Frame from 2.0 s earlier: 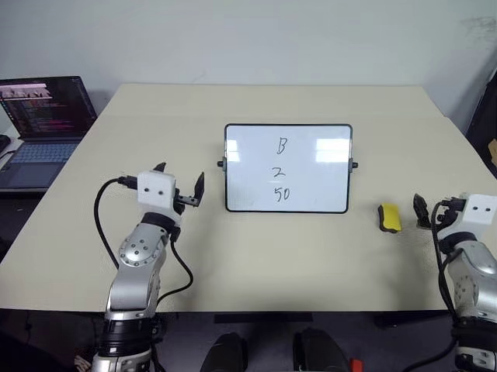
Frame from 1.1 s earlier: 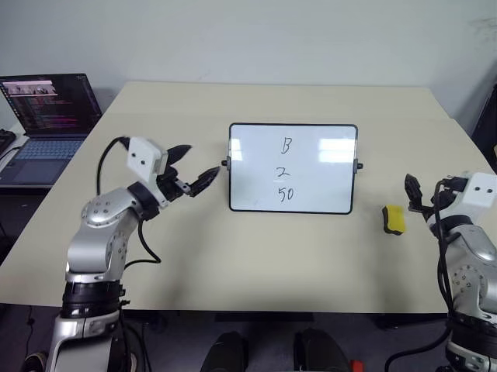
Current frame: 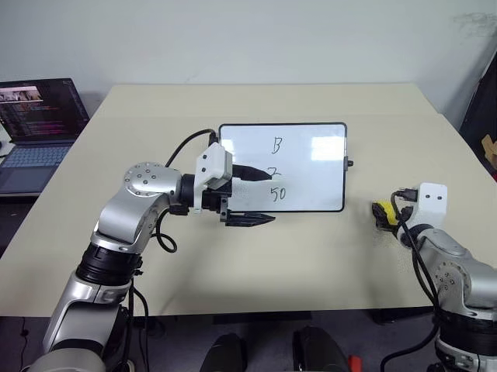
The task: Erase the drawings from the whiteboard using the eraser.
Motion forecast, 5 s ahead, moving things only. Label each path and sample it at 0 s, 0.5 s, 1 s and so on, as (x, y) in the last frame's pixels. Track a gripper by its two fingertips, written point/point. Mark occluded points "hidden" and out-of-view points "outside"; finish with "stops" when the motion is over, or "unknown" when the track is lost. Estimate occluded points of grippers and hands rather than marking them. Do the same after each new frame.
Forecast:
yellow and black eraser: (385, 215) (385, 214) (389, 213) (383, 196) (305, 156) (287, 140) (277, 143) (280, 136) (269, 135) (271, 145) (295, 178)
left gripper: (273, 177)/(276, 218) (270, 177)/(274, 217) (269, 177)/(273, 217) (239, 150)/(255, 184) (213, 140)/(236, 165) (205, 146)/(228, 170) (203, 140)/(228, 163) (200, 140)/(225, 162) (200, 143)/(225, 164) (202, 144)/(227, 166) (209, 177)/(231, 198)
right gripper: (373, 204)/(409, 202) (370, 204)/(406, 205) (379, 204)/(396, 203) (370, 188)/(389, 187) (290, 153)/(307, 144) (276, 140)/(291, 131) (268, 146)/(282, 135) (271, 138)/(285, 128) (260, 137)/(274, 127) (259, 144)/(275, 137) (281, 178)/(294, 168)

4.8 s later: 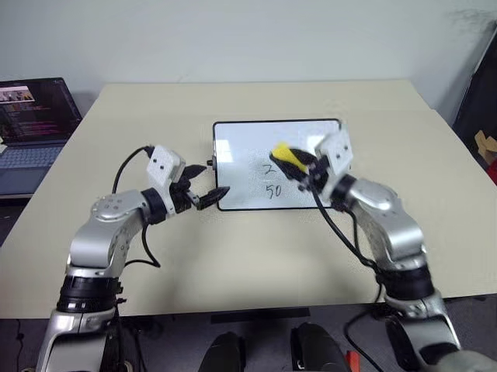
yellow and black eraser: (287, 157) (308, 210) (299, 197) (291, 185) (287, 174) (300, 203) (314, 232) (293, 200) (278, 185) (289, 191) (277, 196)
left gripper: (207, 167)/(230, 188) (211, 192)/(232, 214) (214, 189)/(235, 213) (217, 187)/(237, 211) (219, 184)/(239, 210) (216, 191)/(236, 217) (214, 197)/(234, 224) (217, 193)/(237, 220) (220, 191)/(239, 218) stops
right gripper: (269, 156)/(287, 148) (297, 212)/(305, 199) (290, 200)/(298, 188) (282, 188)/(291, 176) (279, 177)/(289, 166) (288, 205)/(299, 194) (297, 233)/(309, 222) (283, 204)/(292, 191) (269, 189)/(277, 175) (280, 195)/(288, 182) (270, 200)/(276, 187)

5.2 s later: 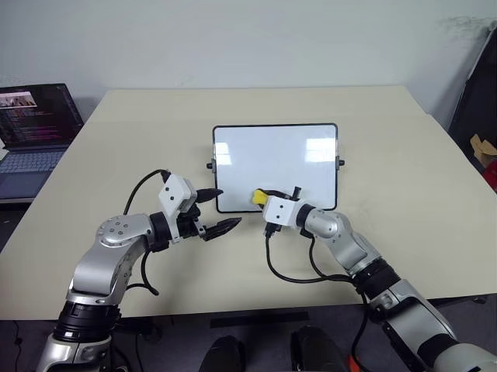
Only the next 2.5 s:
yellow and black eraser: (264, 199) (299, 202) (328, 202) (388, 205) (391, 214) (386, 219)
left gripper: (224, 191)/(242, 218) (224, 194)/(242, 222) (253, 192)/(268, 224) (318, 190)/(322, 231) (320, 198)/(320, 238) (277, 167)/(291, 201)
right gripper: (257, 203)/(262, 189) (292, 206)/(297, 193) (318, 203)/(328, 193) (377, 201)/(395, 198) (381, 205)/(399, 202) (359, 177)/(396, 174)

